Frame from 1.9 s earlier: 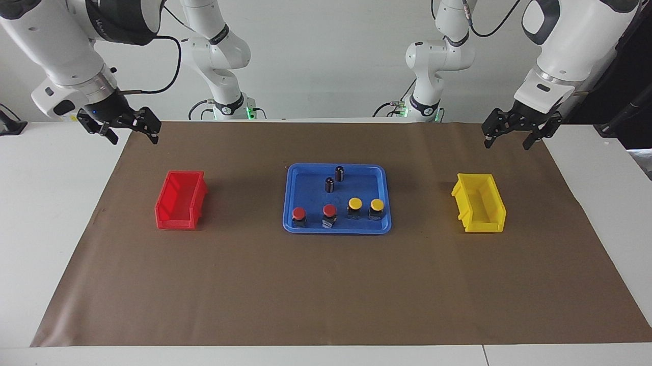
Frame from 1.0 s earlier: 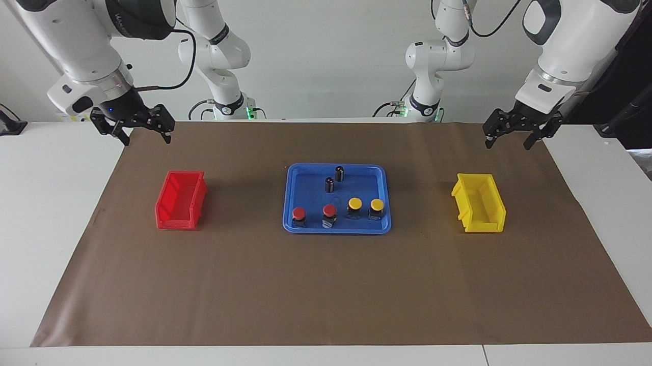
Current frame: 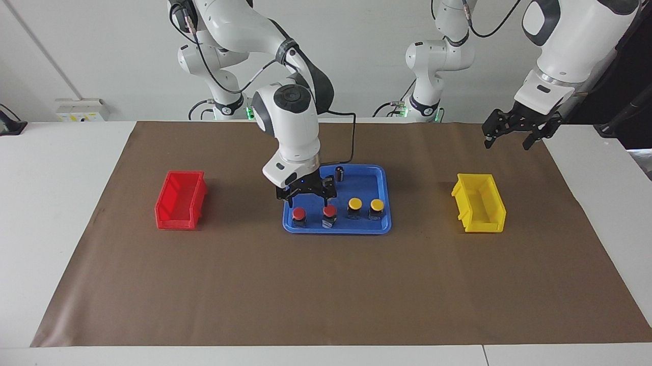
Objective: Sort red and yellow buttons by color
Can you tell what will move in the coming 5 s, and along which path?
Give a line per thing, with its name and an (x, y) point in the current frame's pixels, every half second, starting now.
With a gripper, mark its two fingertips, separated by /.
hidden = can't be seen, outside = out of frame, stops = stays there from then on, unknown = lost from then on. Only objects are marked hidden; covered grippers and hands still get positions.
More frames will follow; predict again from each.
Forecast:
red push button: (298, 217) (298, 217) (290, 214) (251, 201) (194, 181) (179, 183) (181, 186) (185, 189) stops
yellow push button: (376, 209) (376, 209) (376, 209) (376, 209) (376, 209) (376, 209) (376, 209) (379, 206) (456, 197) (494, 192) (478, 191)
robot's left gripper: (489, 146)/(525, 147) (494, 145)/(529, 145) (497, 145)/(532, 145) (473, 160)/(507, 159) (374, 187)/(398, 186) (370, 204)/(390, 203) (368, 207)/(387, 206) (374, 205)/(386, 204) (452, 190)/(466, 190) (492, 188)/(505, 187) (475, 188)/(487, 187)
robot's right gripper: (291, 207)/(323, 207) (286, 212)/(315, 212) (287, 218)/(311, 218) (274, 213)/(287, 213) (176, 177)/(190, 175) (170, 184)/(183, 182) (174, 189)/(186, 187) (175, 190)/(191, 187) (166, 184)/(196, 179) (280, 190)/(314, 188) (315, 216)/(345, 217)

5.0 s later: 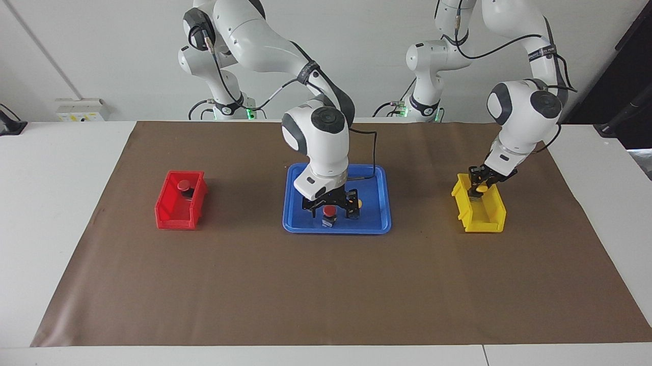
red push button: (329, 216) (329, 216) (329, 216) (321, 212) (222, 195) (162, 201) (171, 204) (178, 208) stops
yellow push button: (354, 208) (354, 208) (354, 208) (354, 208) (354, 208) (354, 208) (354, 208) (356, 208) (435, 197) (484, 196) (490, 204)
robot's left gripper: (475, 188)/(487, 187) (473, 190)/(491, 189) (500, 163)/(531, 163) (486, 168)/(522, 170) (387, 201)/(418, 202) (347, 202)/(375, 203) (344, 206)/(368, 207) (350, 208)/(362, 207) (391, 195)/(405, 194) (494, 188)/(508, 187) (489, 202)/(502, 202)
robot's right gripper: (315, 216)/(345, 217) (314, 213)/(342, 214) (316, 215)/(339, 215) (320, 215)/(333, 215) (200, 193)/(216, 191) (152, 201)/(167, 199) (162, 205)/(175, 202) (169, 209)/(182, 206) (160, 205)/(186, 199) (123, 160)/(161, 153) (113, 147)/(151, 144)

